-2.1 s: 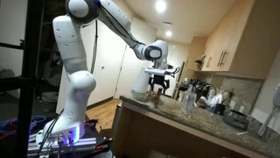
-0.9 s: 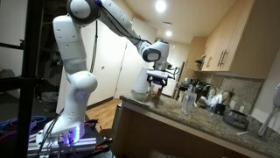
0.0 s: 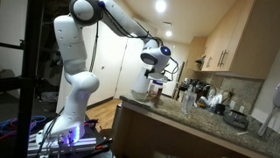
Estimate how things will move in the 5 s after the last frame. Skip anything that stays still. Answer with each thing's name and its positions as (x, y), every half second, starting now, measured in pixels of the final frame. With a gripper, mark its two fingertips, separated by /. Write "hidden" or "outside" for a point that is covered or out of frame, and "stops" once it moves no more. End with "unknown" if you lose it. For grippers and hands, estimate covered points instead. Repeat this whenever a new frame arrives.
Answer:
gripper: (158, 80)/(148, 78) (151, 75)/(142, 74) (155, 74)/(147, 74) (159, 73)/(150, 72) (159, 76)/(150, 74) (158, 78)/(150, 76) (160, 75)/(152, 74) (158, 75)/(153, 75) (160, 75)/(155, 74) (162, 67)/(158, 65) (162, 72)/(160, 69)

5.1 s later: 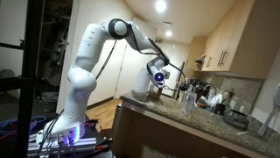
gripper: (161, 73)/(158, 70) (153, 76)/(151, 72) (154, 75)/(154, 71) (153, 75)/(154, 71) (152, 71)/(154, 68) (157, 71)/(160, 69) (161, 72)/(164, 69) (162, 72)/(166, 71) (159, 74)/(163, 74) stops

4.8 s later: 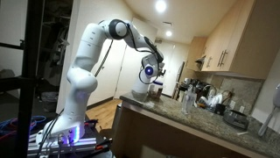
gripper: (157, 73)/(161, 74) (157, 73)/(161, 74) (157, 74)/(161, 75) (157, 73)/(161, 74) (157, 73)/(161, 74) (157, 73)/(161, 74) (156, 75)/(160, 76) (155, 77)/(159, 78) (155, 77)/(159, 78) (160, 71)/(164, 71) (166, 64)/(171, 64)

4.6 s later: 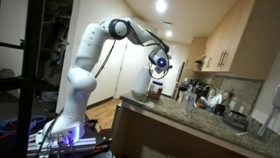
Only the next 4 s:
gripper: (163, 68)/(168, 68) (166, 64)/(171, 65) (160, 78)/(164, 79) (152, 77)/(156, 77) (158, 78)/(162, 78) (157, 78)/(161, 79) (157, 78)/(160, 79) (156, 81)/(162, 83) (155, 81)/(163, 83)

